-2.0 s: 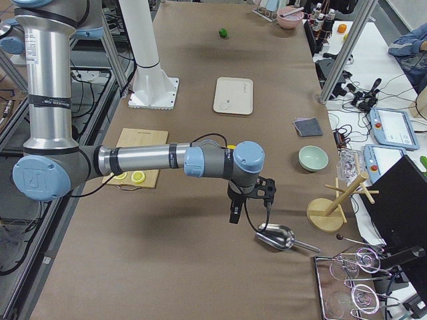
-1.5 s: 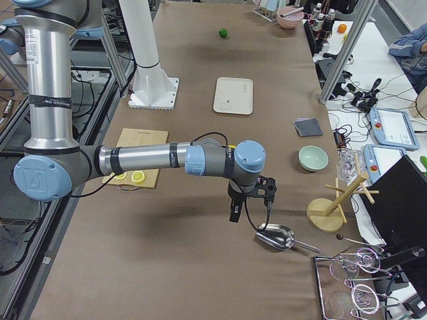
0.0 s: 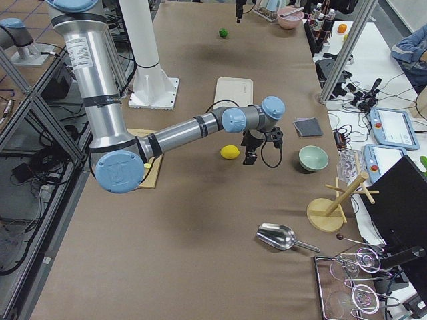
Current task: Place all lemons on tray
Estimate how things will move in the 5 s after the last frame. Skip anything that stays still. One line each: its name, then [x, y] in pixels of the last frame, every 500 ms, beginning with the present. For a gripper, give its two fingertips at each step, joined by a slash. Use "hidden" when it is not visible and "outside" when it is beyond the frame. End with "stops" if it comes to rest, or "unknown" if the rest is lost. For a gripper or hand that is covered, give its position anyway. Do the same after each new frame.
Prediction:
yellow lemon: [230, 152] [230, 152] [230, 152] [230, 152] [230, 152] [233, 140] [239, 122] [241, 108] [239, 102] stops
robot's left gripper: [236, 16]/[237, 22] [224, 23]/[222, 29] [224, 23]/[219, 29] [224, 23]/[219, 29] [226, 25]/[221, 31] [226, 26]/[222, 32] [227, 27]/[222, 33] [227, 27]/[222, 33] [223, 29]/[219, 34] stops
robot's right gripper: [242, 146]/[244, 163] [239, 140]/[243, 156] [235, 140]/[239, 156] [231, 143]/[234, 158] [228, 146]/[231, 159] [228, 147]/[230, 157] [239, 121]/[243, 131] [237, 102]/[239, 112] [237, 96]/[240, 106] [233, 99]/[236, 107] [232, 100]/[235, 109]

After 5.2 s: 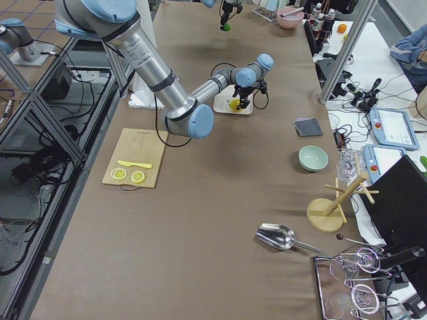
green lime: [225, 27] [230, 24] [234, 43] [237, 60] [235, 72] [233, 83] [231, 88] stops
robot's left gripper: [223, 26]/[221, 28] [228, 20]/[227, 23] [235, 36]/[234, 38] [232, 64]/[231, 67] [231, 78]/[231, 82] [229, 81]/[228, 86] [242, 64]/[240, 71] [258, 27]/[255, 36] outside/[251, 10] outside/[242, 1] outside
robot's right gripper: [234, 98]/[237, 109] [245, 96]/[249, 109] [252, 111]/[257, 126] [247, 126]/[254, 141] [246, 138]/[254, 154] [243, 164]/[246, 183] [243, 188]/[243, 210] [245, 202]/[244, 225] [245, 204]/[243, 228] [240, 207]/[238, 231] [235, 210]/[232, 234]

